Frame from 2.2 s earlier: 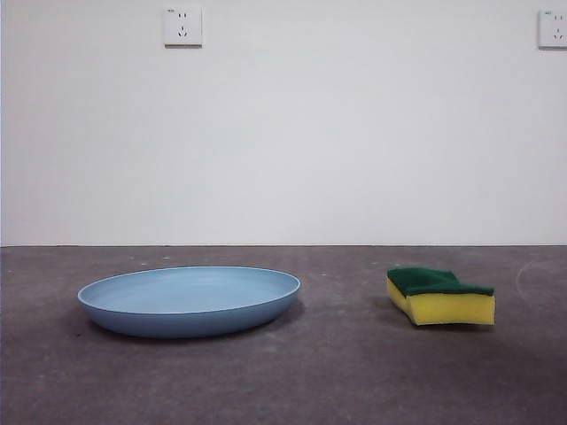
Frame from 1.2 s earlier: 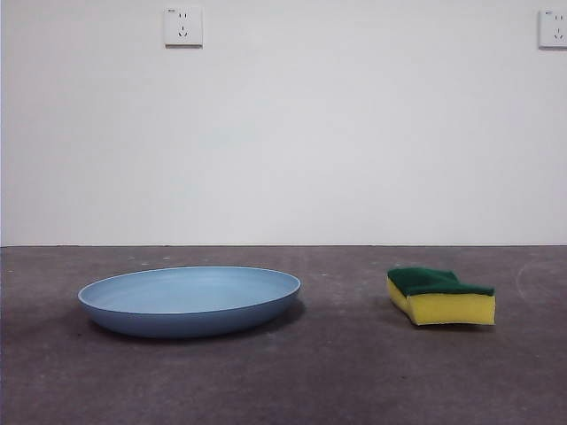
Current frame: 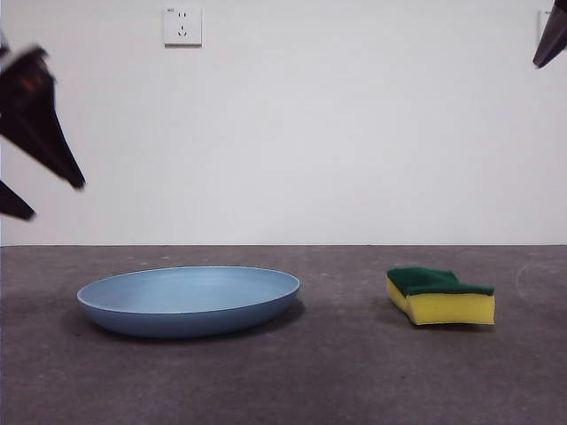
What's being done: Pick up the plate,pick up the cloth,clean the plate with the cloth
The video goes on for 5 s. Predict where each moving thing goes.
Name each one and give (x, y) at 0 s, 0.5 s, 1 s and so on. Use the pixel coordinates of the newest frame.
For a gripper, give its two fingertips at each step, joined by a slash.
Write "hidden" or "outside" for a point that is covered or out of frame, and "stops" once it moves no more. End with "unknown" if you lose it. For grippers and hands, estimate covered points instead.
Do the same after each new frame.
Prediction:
blue plate: (189, 301) (189, 301) (189, 301) (189, 301) (192, 300) (178, 193) (162, 128) (151, 163) (203, 269) (295, 237) (312, 227)
yellow and green sponge: (439, 297) (439, 297) (439, 297) (439, 297) (439, 297) (439, 297) (439, 298) (432, 295) (358, 206) (337, 219) (349, 217)
left gripper: (81, 186)/(33, 216) (115, 248)/(68, 275) (130, 278)/(83, 299) (123, 294)/(95, 305) (120, 290)/(106, 291) (105, 178)/(92, 179) (89, 111)/(76, 111) (79, 133)/(66, 132) (131, 228)/(117, 225) (205, 209)/(192, 208) (218, 203)/(204, 202)
right gripper: (536, 66)/(565, 89) (536, 66)/(565, 89) (536, 66)/(565, 89) (536, 66)/(565, 89) (517, 88)/(565, 109) (454, 160)/(513, 176) (409, 266)/(447, 269) (427, 283)/(440, 283) (356, 190)/(367, 191) (327, 204)/(339, 205) (337, 204)/(350, 204)

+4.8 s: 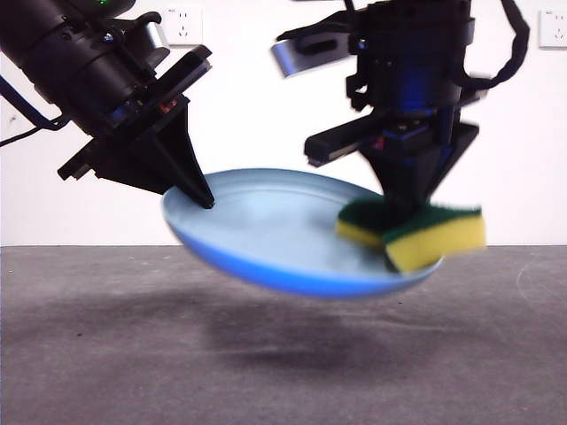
blue plate: (303, 233) (323, 219) (328, 211) (248, 254) (208, 288) (198, 300) stops
yellow and green sponge: (411, 233) (278, 198) (375, 194) (340, 106) (431, 37) (439, 97) (431, 290) (437, 298) stops
left gripper: (210, 206)/(197, 205) (227, 198)/(214, 198) (230, 192)/(217, 192) (174, 213)/(162, 210) (144, 263)/(113, 261) (185, 141)/(127, 164) (114, 5)/(69, 10) (50, 19)/(47, 25) (66, 14)/(52, 21) outside (44, 37)/(41, 46)
right gripper: (399, 221)/(410, 220) (267, 183)/(280, 184) (366, 185)/(376, 184) (334, 94)/(345, 96) (417, 24)/(430, 25) (431, 82)/(444, 83) (422, 276)/(437, 276) (395, 272)/(455, 270) (425, 92)/(441, 94) outside (483, 47)/(489, 54)

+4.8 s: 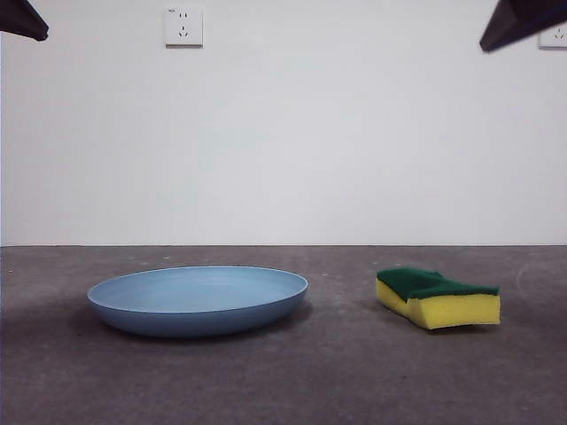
left gripper: (47, 31)/(44, 39) (38, 48)/(36, 57) (33, 59)/(30, 68) outside outside outside outside outside outside outside outside
right gripper: (481, 44)/(486, 50) (488, 52)/(493, 59) (492, 58)/(497, 65) (492, 58)/(497, 65) (492, 58)/(497, 65) (492, 58)/(497, 65) (492, 58)/(497, 65) outside outside outside outside

